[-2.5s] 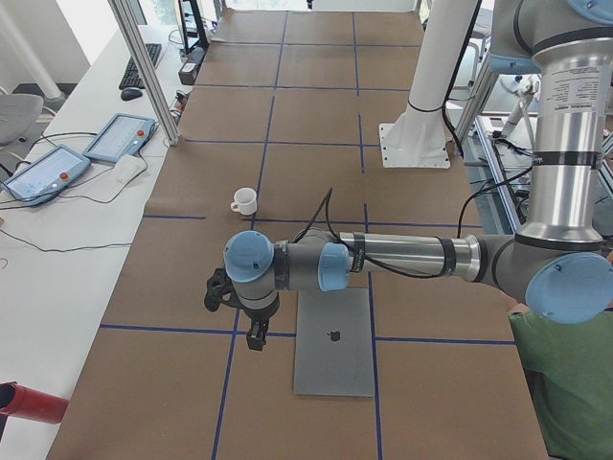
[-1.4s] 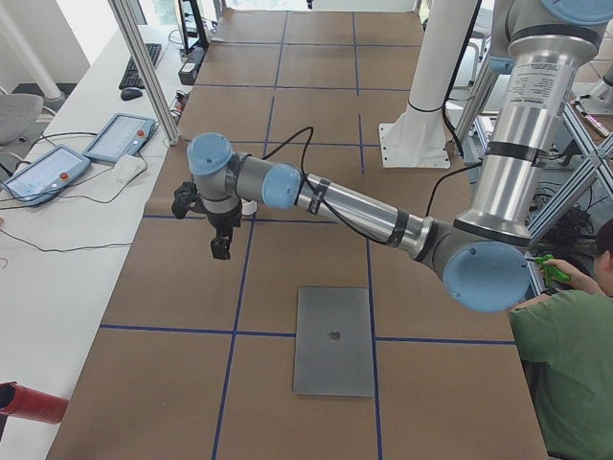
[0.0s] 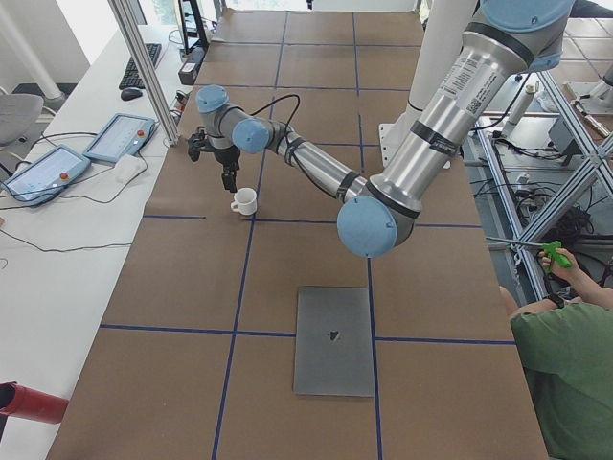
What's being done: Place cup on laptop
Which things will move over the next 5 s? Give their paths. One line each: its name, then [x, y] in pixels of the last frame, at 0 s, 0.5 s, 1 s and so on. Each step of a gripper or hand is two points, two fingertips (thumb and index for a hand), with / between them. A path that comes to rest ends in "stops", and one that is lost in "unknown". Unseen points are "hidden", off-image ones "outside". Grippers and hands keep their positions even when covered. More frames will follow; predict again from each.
white cup: [244, 201] [244, 201] [244, 201] [244, 201] [244, 201] [244, 200] [244, 199] [243, 198] [241, 195] [254, 213] [282, 252]
robot gripper: [232, 193]/[232, 188] [228, 199]/[228, 195] [224, 206]/[225, 201] [228, 210]/[228, 206] [231, 214]/[231, 210] [231, 212]/[231, 209] [230, 209]/[230, 205] [229, 205]/[229, 202] [225, 202]/[225, 199] [237, 222]/[237, 219] [265, 264]/[265, 260]
human hand on the left: [505, 292]/[500, 287] [505, 292]/[500, 286] [505, 291]/[500, 286] [505, 292]/[500, 287] [505, 293]/[500, 288] [529, 285]/[529, 280] [561, 274]/[567, 269] [593, 262]/[605, 258] [576, 240]/[585, 233] outside outside
human hand on the right: [556, 250]/[540, 254] [559, 250]/[544, 253] [562, 249]/[547, 252] [555, 262]/[543, 266] [549, 274]/[538, 279] outside outside outside outside outside outside

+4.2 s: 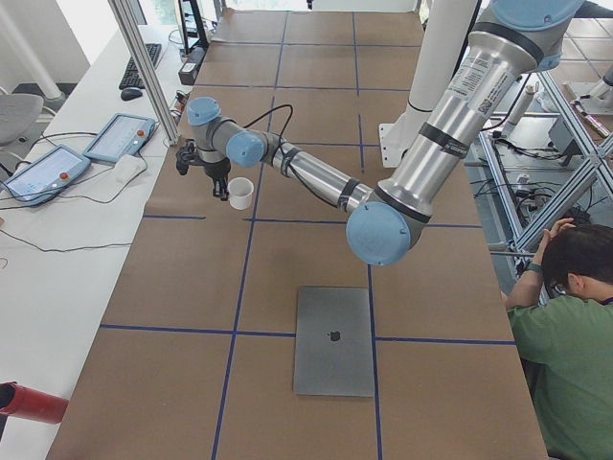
white cup: [239, 193] [268, 232] [296, 272] [324, 311] [334, 328] stops
robot gripper: [223, 200]/[223, 197] [251, 242]/[251, 239] [279, 284]/[279, 281] [306, 326]/[306, 322] [317, 344]/[317, 340] [319, 347]/[319, 343] [312, 347]/[312, 342] [300, 348]/[302, 341] [285, 350]/[287, 343] [262, 356]/[265, 349] [255, 356]/[258, 349]

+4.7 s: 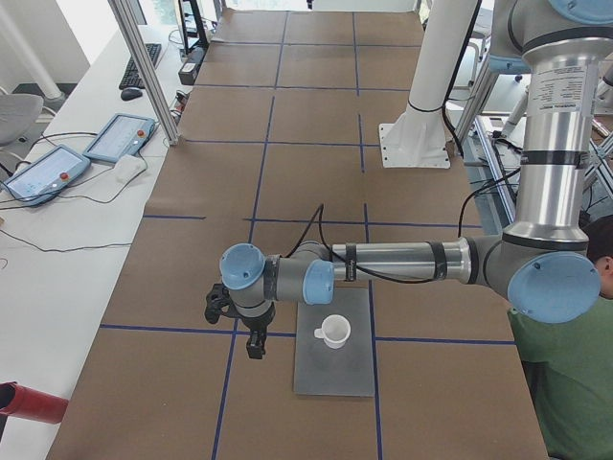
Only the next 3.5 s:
robot gripper: [255, 358]/[258, 351] [256, 355]/[258, 348] [256, 352]/[259, 345] [259, 352]/[261, 344] [260, 349]/[263, 341] stops

